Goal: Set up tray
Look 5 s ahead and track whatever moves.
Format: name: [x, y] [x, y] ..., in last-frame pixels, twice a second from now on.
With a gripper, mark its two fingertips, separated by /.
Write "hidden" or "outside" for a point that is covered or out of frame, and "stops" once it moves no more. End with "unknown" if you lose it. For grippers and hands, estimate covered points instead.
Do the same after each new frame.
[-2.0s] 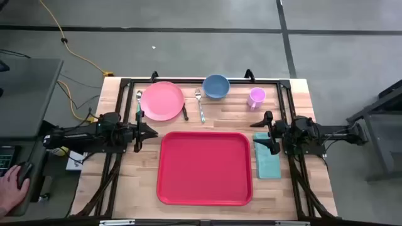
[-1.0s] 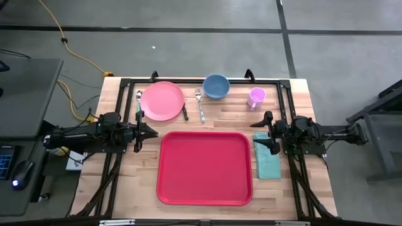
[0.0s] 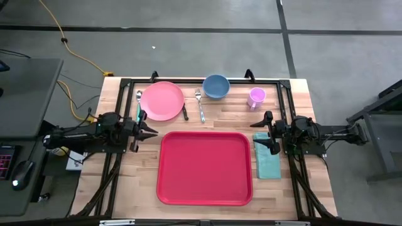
robot's left gripper: [158, 132]/[157, 135] [158, 129]/[158, 132] [159, 125]/[158, 128] [151, 107]/[152, 110] [151, 107]/[153, 110] [153, 108]/[154, 111] [153, 109]/[154, 112] [154, 110]/[155, 113] [156, 112]/[157, 115] [157, 113]/[158, 117] [158, 115]/[159, 118]
robot's right gripper: [253, 140]/[251, 127] [253, 140]/[251, 127] [253, 136]/[251, 124] [265, 108]/[267, 97] [266, 92]/[276, 83] [254, 97]/[265, 91] [253, 102]/[265, 100] [240, 114]/[250, 114] [240, 116]/[250, 115] [241, 117]/[251, 113] [247, 117]/[257, 114]

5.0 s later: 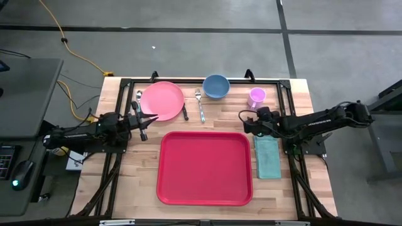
lilac mug: [256, 98] [256, 98] [256, 98] [256, 97] [256, 97] [256, 97] [248, 100] [237, 104] [229, 107] [228, 107] hidden
robot's right gripper: [247, 117]/[257, 114] [246, 115]/[256, 112] [247, 110]/[256, 107] [245, 106]/[255, 104] [245, 107]/[251, 105] [247, 106]/[248, 106] [246, 106]/[246, 106] [241, 101]/[241, 101] [238, 108]/[238, 108] [224, 113]/[224, 113] [219, 120]/[220, 118]

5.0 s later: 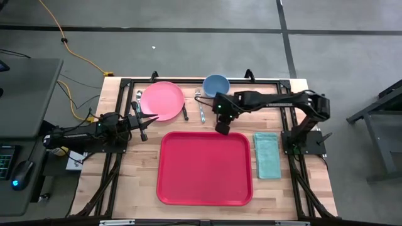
lilac mug: hidden [228, 107] [228, 107] hidden hidden hidden [225, 105] hidden [206, 104] [207, 114] [214, 129]
robot's left gripper: [158, 115]/[159, 118] [159, 118]/[159, 121] [159, 119]/[159, 122] [159, 119]/[159, 122] [159, 119]/[159, 122] [159, 119]/[159, 122] [159, 119]/[159, 122] [159, 119]/[159, 122] [159, 119]/[159, 122] [153, 119]/[153, 122] [153, 120]/[152, 123]
robot's right gripper: [219, 120]/[220, 118] [219, 119]/[223, 112] [223, 129]/[224, 120] [227, 128]/[228, 119] [225, 127]/[226, 119] [224, 126]/[226, 118] [224, 121]/[225, 121] [223, 126]/[223, 126] [207, 121]/[207, 121] [196, 123]/[196, 123] [212, 149]/[212, 149]

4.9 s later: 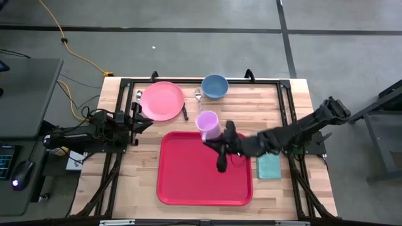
lilac mug: [209, 125] [228, 139] [233, 142] [235, 139] [236, 140] [237, 142] [237, 142] [235, 143] stops
robot's right gripper: [204, 143]/[204, 143] [231, 161]/[231, 161] [224, 154]/[224, 154] [226, 149]/[226, 149] [226, 154]/[226, 153] [226, 157]/[227, 156] [225, 159]/[228, 155] [222, 173]/[223, 168] [219, 172]/[218, 167] [221, 152]/[221, 144] [238, 101]/[244, 93]

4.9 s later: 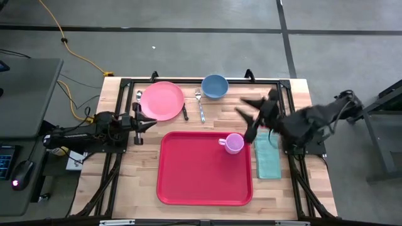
robot's left gripper: [156, 119]/[157, 122] [138, 107]/[139, 111] [147, 110]/[147, 113] [155, 114]/[155, 117] [160, 119]/[159, 122] [164, 119]/[163, 122] [165, 115]/[163, 124] [164, 113]/[164, 123] [159, 121]/[159, 130] [157, 118]/[158, 126] [159, 112]/[160, 121]
robot's right gripper: [236, 107]/[240, 100] [250, 78]/[257, 72] [269, 82]/[276, 78] [268, 80]/[274, 76] [268, 80]/[274, 75] [265, 80]/[271, 75] [263, 81]/[269, 76] [262, 82]/[268, 77] [260, 81]/[266, 76] [259, 81]/[265, 76] [257, 83]/[262, 78]

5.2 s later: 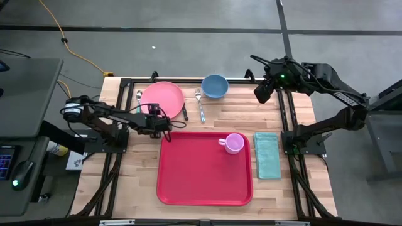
pink plate: [162, 101] [162, 101] [162, 100] [162, 99] [165, 100] [170, 101] [178, 104] [183, 119] [186, 152] [197, 175] [206, 190]
robot's left gripper: [160, 113]/[160, 121] [160, 113]/[160, 121] [161, 117]/[161, 119] [161, 118]/[161, 118] [166, 113]/[166, 114] [162, 112]/[162, 112] [163, 111]/[163, 112] [166, 131]/[166, 131] [166, 161]/[166, 161] [175, 177]/[174, 177] [191, 183]/[190, 183]
robot's right gripper: [257, 83]/[262, 78] [257, 83]/[262, 79] [257, 83]/[262, 79] [257, 84]/[262, 79] [257, 84]/[262, 79] [257, 84]/[262, 79] [257, 84]/[262, 78] [257, 83]/[262, 78] [256, 84]/[261, 79] [255, 86]/[259, 82] [253, 90]/[257, 85]

